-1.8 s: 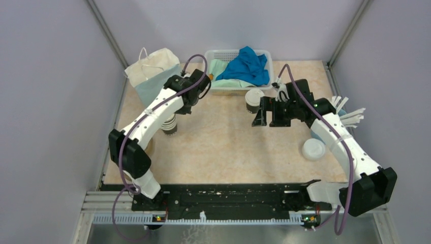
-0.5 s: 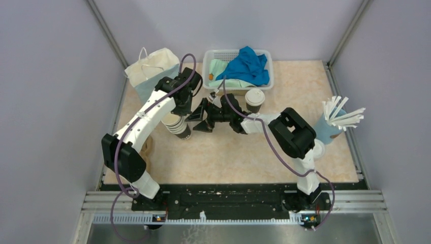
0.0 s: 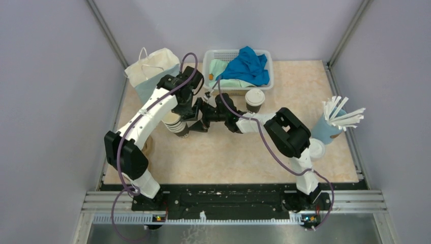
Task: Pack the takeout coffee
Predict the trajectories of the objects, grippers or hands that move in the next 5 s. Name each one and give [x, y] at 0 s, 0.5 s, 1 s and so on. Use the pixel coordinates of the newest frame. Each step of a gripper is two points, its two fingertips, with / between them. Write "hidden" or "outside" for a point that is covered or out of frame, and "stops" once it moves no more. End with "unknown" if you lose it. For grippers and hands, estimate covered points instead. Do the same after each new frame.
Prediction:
dark paper cup: [173, 121] [172, 119] [171, 109] [179, 101] [223, 119] [226, 124] [228, 129] stops
robot's left gripper: [181, 114]/[181, 114] [180, 111]/[180, 111] [176, 101]/[176, 101] [180, 92]/[180, 92] [233, 121]/[233, 121] [238, 134]/[238, 135] [237, 128]/[253, 140] [224, 97]/[242, 109] [219, 90]/[237, 100] stops
robot's right gripper: [180, 120]/[187, 129] [179, 121]/[187, 129] [179, 121]/[188, 128] [204, 115]/[217, 120] [273, 123]/[294, 124] [285, 132]/[307, 135] [286, 139]/[308, 143] [294, 139]/[305, 141] [302, 146]/[307, 147] stops

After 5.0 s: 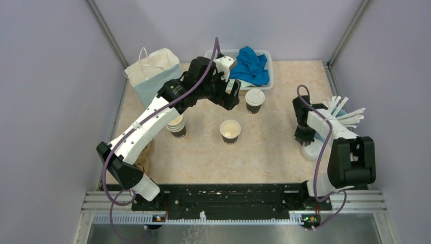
white plastic lid: [312, 148] [312, 148] [312, 148] [312, 148] [312, 148] [311, 149] [306, 137] [239, 116] [229, 103] [228, 108] [229, 107]
robot's left gripper: [221, 91]/[238, 101] [222, 91]/[238, 101] [222, 91]/[238, 101] [222, 91]/[238, 101] [221, 91]/[238, 101] [221, 91]/[238, 101] [222, 89]/[239, 98] [221, 104]/[235, 100] [218, 101]/[230, 95] [215, 97]/[229, 97] [220, 102]/[232, 104]
robot's right gripper: [304, 144]/[306, 145] [305, 144]/[305, 144] [306, 143]/[306, 143] [302, 143]/[305, 144] [302, 142]/[305, 143] [303, 145]/[304, 145] [304, 131]/[305, 131] [237, 111]/[238, 111] [233, 97]/[233, 97] [234, 101]/[234, 101] [233, 101]/[233, 101]

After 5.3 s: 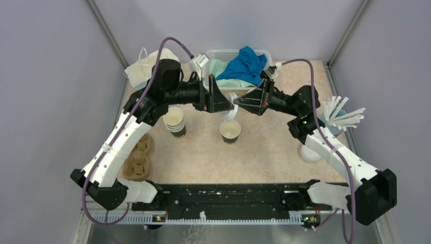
white plastic lid: [230, 107] [229, 107] [228, 106] [230, 114] [230, 125] [229, 128] stops
robot's left gripper: [221, 104]/[233, 106] [222, 104]/[233, 106] [220, 103]/[232, 105] [218, 105]/[232, 106] [223, 119]/[238, 126] [222, 121]/[236, 129] stops
robot's right gripper: [233, 100]/[233, 101] [233, 100]/[233, 101] [233, 98]/[232, 102] [269, 105]/[277, 112] [271, 118]/[283, 123] stops

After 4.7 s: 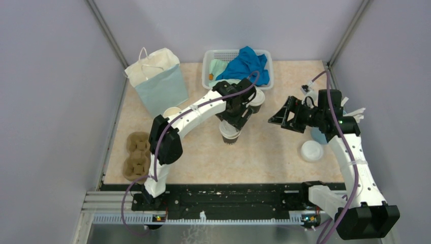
robot's left gripper: [224, 121]/[237, 130] [225, 121]/[239, 130] [225, 122]/[238, 131] [223, 122]/[239, 132] [211, 124]/[225, 127] [217, 123]/[227, 123] [219, 126]/[224, 126] [219, 130]/[225, 130] [213, 128]/[225, 127] [213, 127]/[218, 126] [214, 128]/[219, 127]
robot's right gripper: [269, 120]/[281, 125] [269, 120]/[281, 125] [269, 121]/[280, 126] [268, 122]/[280, 128] [246, 134]/[253, 138] [240, 131]/[243, 133] [239, 132]/[241, 134] [239, 130]/[244, 133] [239, 130]/[246, 134] [238, 128]/[243, 131] [238, 127]/[241, 130]

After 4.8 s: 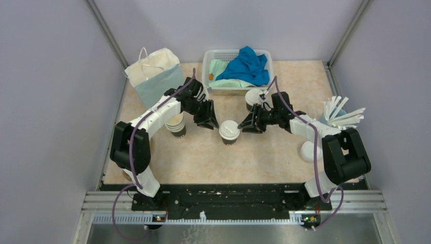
robot's left gripper: [214, 128]/[219, 127] [215, 129]/[220, 128] [212, 139]/[217, 138] [212, 127]/[221, 126] [214, 128]/[220, 128] [215, 129]/[221, 128] [217, 130]/[222, 129] [211, 121]/[224, 121] [220, 121]/[233, 119] [225, 122]/[234, 120] [225, 124]/[233, 122]
robot's right gripper: [238, 127]/[242, 130] [238, 127]/[241, 130] [237, 128]/[240, 131] [237, 128]/[241, 131] [237, 128]/[241, 131] [237, 128]/[241, 131] [238, 128]/[242, 132] [238, 126]/[244, 132] [236, 129]/[244, 137] [233, 135]/[240, 143] [233, 138]/[239, 145]

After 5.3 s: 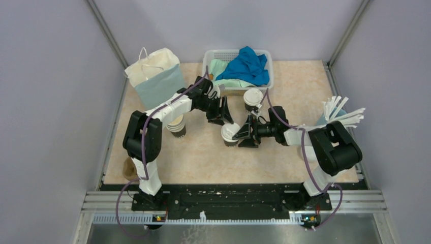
robot's left gripper: [225, 125]/[233, 123] [224, 125]/[232, 123] [221, 121]/[231, 119] [211, 111]/[226, 110] [196, 93]/[213, 93] [187, 93]/[206, 93] stops
robot's right gripper: [233, 139]/[238, 146] [233, 140]/[238, 146] [233, 136]/[241, 142] [232, 126]/[248, 126] [219, 132]/[236, 122] [223, 133]/[238, 122] [223, 131]/[240, 121] [222, 132]/[239, 122] [221, 134]/[238, 124] stops

